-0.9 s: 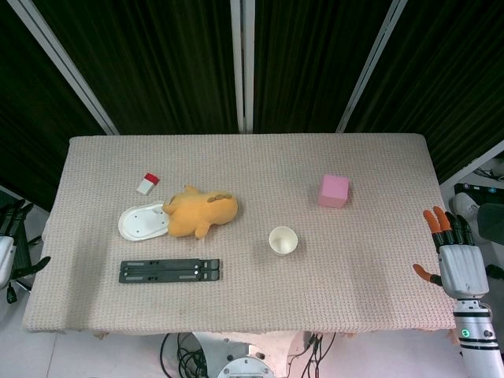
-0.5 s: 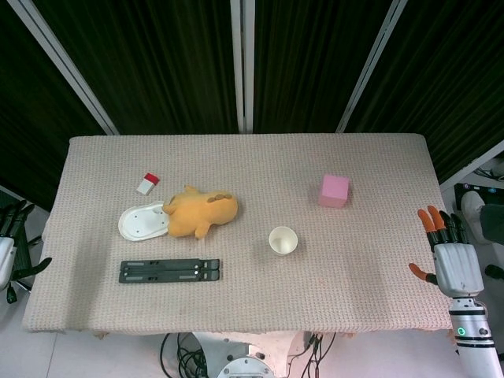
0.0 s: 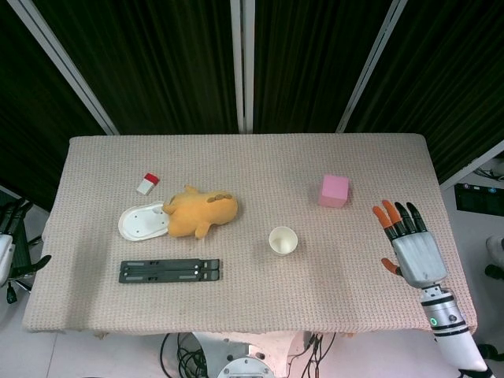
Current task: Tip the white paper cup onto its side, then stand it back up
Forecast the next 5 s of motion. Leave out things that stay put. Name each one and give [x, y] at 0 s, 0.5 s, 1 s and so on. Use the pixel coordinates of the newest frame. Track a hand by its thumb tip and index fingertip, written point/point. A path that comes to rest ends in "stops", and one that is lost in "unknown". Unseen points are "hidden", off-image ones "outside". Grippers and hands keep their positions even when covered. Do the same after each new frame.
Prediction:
white paper cup: [283, 241] [283, 241] hidden [287, 241] [295, 240] [314, 243] [318, 243] [318, 243] [318, 242] [309, 242] [296, 243]
right robot hand: [383, 260]/[374, 207] [298, 250]/[277, 220] [283, 250]/[260, 223] [283, 252]/[257, 220] [297, 252]/[289, 204] [318, 260]/[314, 208] [323, 258]/[304, 213] [309, 256]/[281, 219] [307, 255]/[280, 219] [300, 252]/[277, 214] [291, 249]/[288, 199]

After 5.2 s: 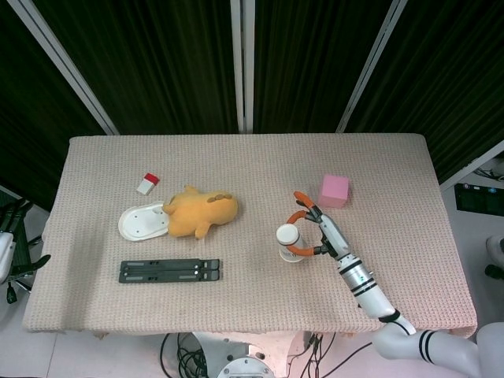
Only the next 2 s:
white paper cup: [290, 243] [298, 252] [307, 259] [312, 265] [312, 265]
right robot hand: [287, 247]/[295, 193] [294, 255]/[296, 204] [305, 266]/[306, 213] [333, 272]/[333, 219] [360, 269]/[361, 217]

